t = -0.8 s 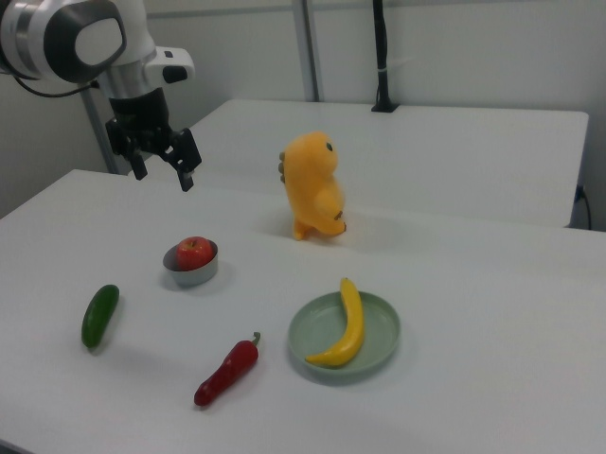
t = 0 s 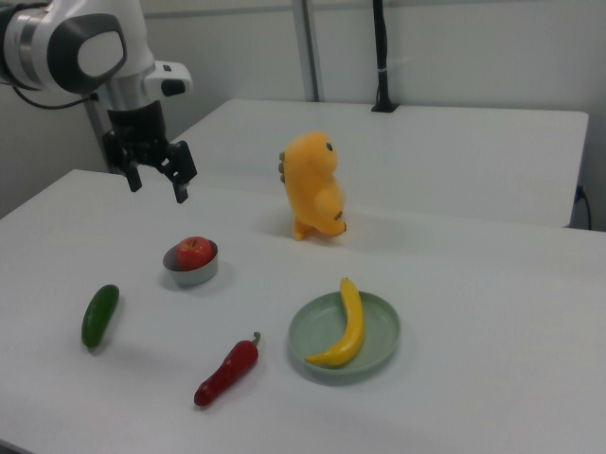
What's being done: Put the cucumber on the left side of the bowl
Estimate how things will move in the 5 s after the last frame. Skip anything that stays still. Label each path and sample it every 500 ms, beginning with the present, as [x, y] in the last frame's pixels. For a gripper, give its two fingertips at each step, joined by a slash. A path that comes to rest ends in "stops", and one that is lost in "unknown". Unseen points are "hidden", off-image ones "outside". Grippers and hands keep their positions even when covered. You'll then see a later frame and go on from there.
green cucumber: [99, 315] [99, 315] [99, 315] [99, 315] [104, 300] [110, 280] [116, 260] [128, 257] [142, 259] [153, 261] [153, 263]
gripper: [183, 200]/[141, 190] [147, 243]/[104, 236] [126, 283]/[82, 278] [110, 305]/[66, 302] [112, 323]/[70, 323] [112, 329]/[91, 329] [121, 285]/[102, 284] [147, 262]/[129, 258] [155, 267]/[137, 263] [161, 268]/[131, 257] [162, 259]/[130, 247]

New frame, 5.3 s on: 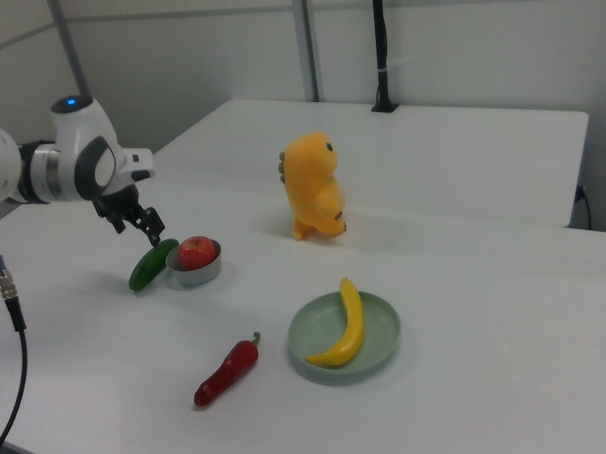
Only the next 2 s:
gripper: [156, 242]/[124, 231] [135, 200]/[103, 188] [136, 180]/[107, 165] [168, 183]/[134, 167] [190, 170]/[153, 157]

